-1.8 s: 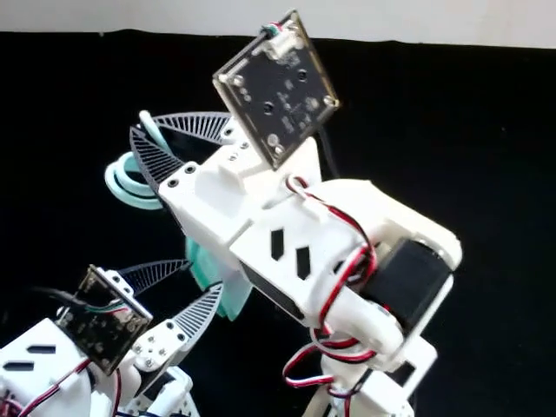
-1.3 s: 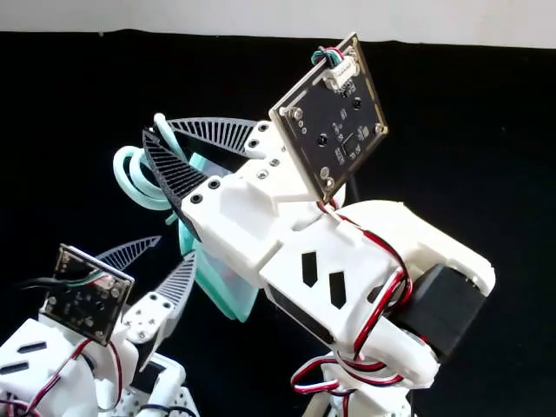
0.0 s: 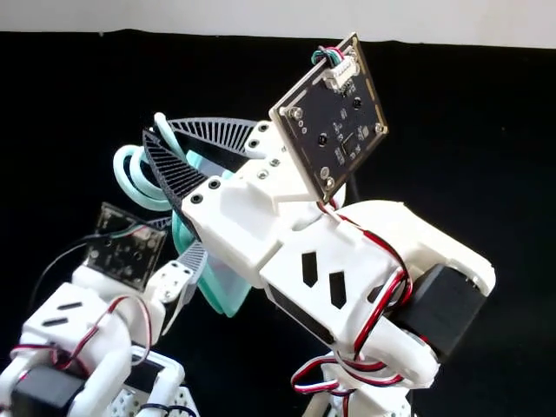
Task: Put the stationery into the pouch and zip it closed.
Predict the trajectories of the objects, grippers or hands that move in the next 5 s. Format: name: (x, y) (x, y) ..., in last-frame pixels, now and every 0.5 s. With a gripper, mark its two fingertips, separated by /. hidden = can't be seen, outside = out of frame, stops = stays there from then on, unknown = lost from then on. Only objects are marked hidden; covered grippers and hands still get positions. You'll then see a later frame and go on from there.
translucent pouch with mint trim: (220, 233) (222, 225) (225, 216) (222, 216) (218, 220) (219, 220) (217, 220) (210, 216) (155, 172) (143, 151) (152, 151)
left gripper: (182, 218)/(202, 236) (184, 216)/(200, 228) (187, 215)/(198, 220) (185, 220)/(196, 224) (180, 226)/(192, 229) (182, 228)/(193, 231) (179, 229)/(190, 231) (172, 223)/(184, 225) (124, 183)/(136, 185) (118, 166)/(131, 169) (134, 164)/(147, 168)
right gripper: (143, 129)/(157, 123) (200, 93)/(213, 89) (256, 57)/(269, 55) (303, 38)/(315, 40) (323, 47)/(334, 47) (337, 69)/(349, 67) (349, 93)/(373, 91) (363, 105)/(398, 105) (352, 107)/(385, 107) (342, 109)/(374, 107) (306, 122)/(336, 117)

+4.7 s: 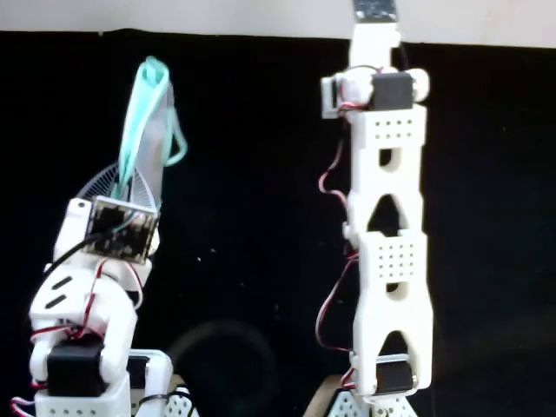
translucent pouch with mint trim: (143, 145) (157, 154) (190, 179) (205, 209) (203, 233) (197, 256) (194, 277) (202, 294) (210, 312) stops
left gripper: (122, 162)/(135, 166) (142, 165)/(155, 170) (183, 180)/(198, 187) (214, 207)/(226, 215) (219, 228)/(232, 237) (220, 246)/(233, 257) (215, 255)/(230, 266) (189, 226)/(204, 235) (163, 197)/(179, 203) (142, 208)/(149, 211) (118, 216)/(123, 217)
right gripper: (339, 109)/(370, 108) (285, 130)/(313, 124) (290, 144)/(313, 138) (299, 150)/(318, 146) (309, 158)/(325, 154) (319, 166)/(333, 163) (328, 177)/(339, 174) (332, 196)/(342, 194) (336, 216)/(345, 213) (329, 230)/(336, 228) (345, 228)/(352, 228)

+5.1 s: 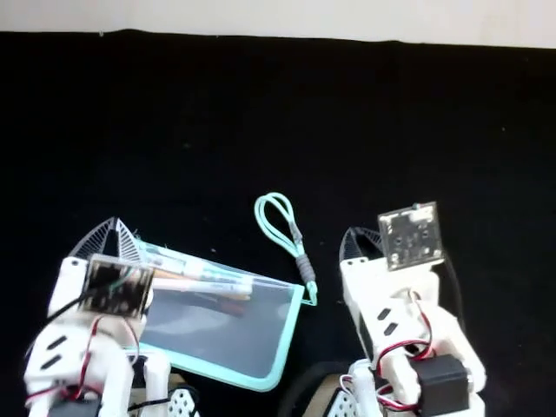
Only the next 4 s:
left gripper: (113, 217)/(118, 218) (127, 226)/(133, 228) (120, 237)/(126, 238) (113, 249)/(119, 249) (110, 254)/(116, 254) stops
right gripper: (350, 228)/(356, 228) (338, 241)/(344, 241) (364, 261)/(370, 262) (390, 282)/(396, 283) (401, 290)/(407, 291) stops

